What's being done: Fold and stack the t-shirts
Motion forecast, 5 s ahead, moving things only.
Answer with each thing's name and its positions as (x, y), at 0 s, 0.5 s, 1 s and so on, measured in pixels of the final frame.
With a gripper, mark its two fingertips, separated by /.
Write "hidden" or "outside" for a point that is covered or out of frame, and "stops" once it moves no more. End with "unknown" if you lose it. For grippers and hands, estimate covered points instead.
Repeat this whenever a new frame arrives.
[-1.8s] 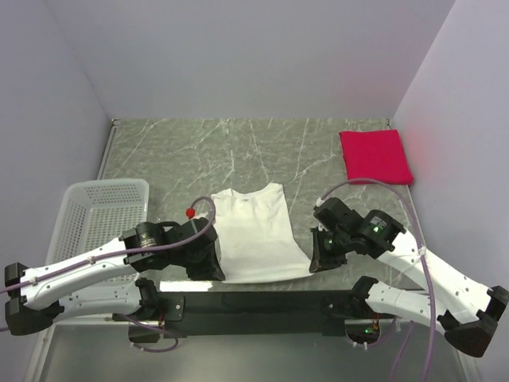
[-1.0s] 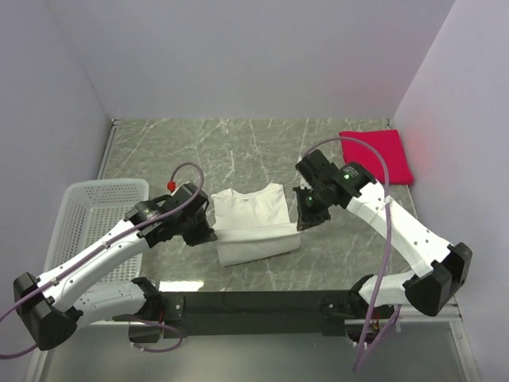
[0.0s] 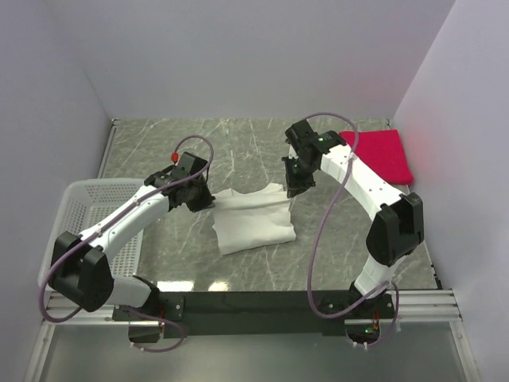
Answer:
white t-shirt: (252, 220) (252, 217) (251, 214) (250, 212) (246, 210) (244, 207) (240, 201) stops
robot's left gripper: (212, 205)/(212, 205) (213, 199)/(213, 199) (214, 201)/(214, 201) (212, 198)/(212, 198) (200, 197)/(211, 192) (209, 195)/(216, 193) (212, 181)/(222, 178) (219, 193)/(225, 190) (223, 219)/(223, 219) (215, 224)/(215, 224) (213, 230)/(213, 230)
robot's right gripper: (290, 196)/(290, 196) (285, 189)/(285, 189) (282, 193)/(282, 193) (280, 187)/(280, 187) (284, 179)/(290, 179) (265, 181)/(270, 181) (263, 174)/(266, 175) (243, 190)/(246, 191) (247, 221)/(247, 222) (263, 220)/(263, 221) (274, 225)/(274, 225)

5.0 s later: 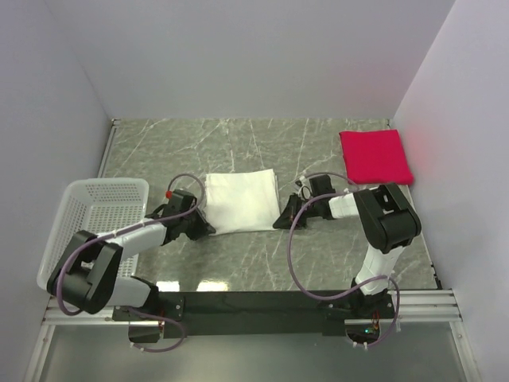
white t-shirt: (242, 202) (243, 202) (243, 202) (242, 203) (242, 203) (241, 202) (241, 202) (241, 203) (242, 205) (244, 208) (276, 190)
robot's left gripper: (214, 230)/(214, 230) (209, 186)/(210, 185) (209, 179)/(210, 179) (201, 183)/(219, 176) (269, 209)/(288, 216) (276, 220)/(287, 227) (279, 223)/(283, 226) (273, 226)/(273, 226) (275, 228)/(275, 228) (278, 228)/(282, 230) (238, 209)/(262, 209)
robot's right gripper: (274, 225)/(274, 225) (267, 175)/(267, 175) (270, 175)/(270, 175) (285, 168)/(290, 171) (314, 197)/(335, 208) (328, 219)/(346, 234) (321, 214)/(338, 228) (300, 208)/(312, 222) (266, 199)/(276, 214) (260, 211)/(263, 213) (289, 182)/(289, 182)

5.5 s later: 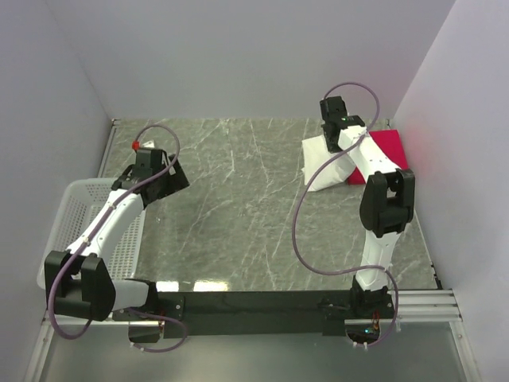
white t-shirt: (330, 162) (343, 160) (356, 143) (361, 147) (368, 152) (375, 153) (381, 152) (382, 151) (383, 151) (377, 154) (375, 155)
robot's left gripper: (161, 194)/(186, 183) (164, 197)/(189, 187) (168, 199)/(192, 189) (171, 201)/(194, 191) (174, 205)/(197, 195) (177, 206)/(200, 196) (179, 206)/(201, 197) (180, 206)/(202, 197) (179, 203)/(201, 194) stops
robot's right gripper: (342, 150)/(342, 150) (355, 144)/(355, 144) (366, 126)/(366, 126) (375, 140)/(375, 140) (389, 147)/(389, 147) (397, 152)/(397, 152) (400, 145)/(411, 145) (378, 146)/(392, 149) (348, 166)/(360, 171) (331, 167)/(343, 171) (369, 150)/(377, 155)

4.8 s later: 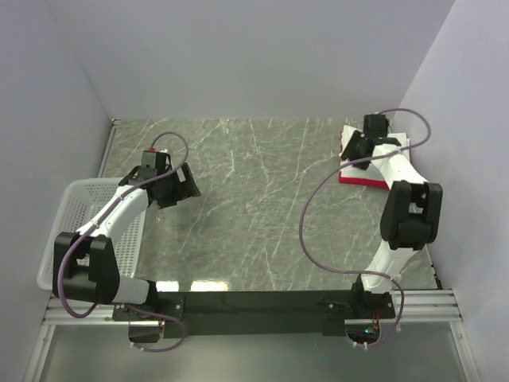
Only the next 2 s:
robot's left gripper: (177, 202)/(200, 194) (176, 199)/(198, 191) (149, 186)/(175, 175) (88, 211)/(112, 192) (91, 235)/(114, 219)
robot's right gripper: (343, 160)/(353, 165) (384, 169)/(391, 175) (396, 152)/(404, 163) (397, 159)/(418, 174) (384, 209)/(407, 220)

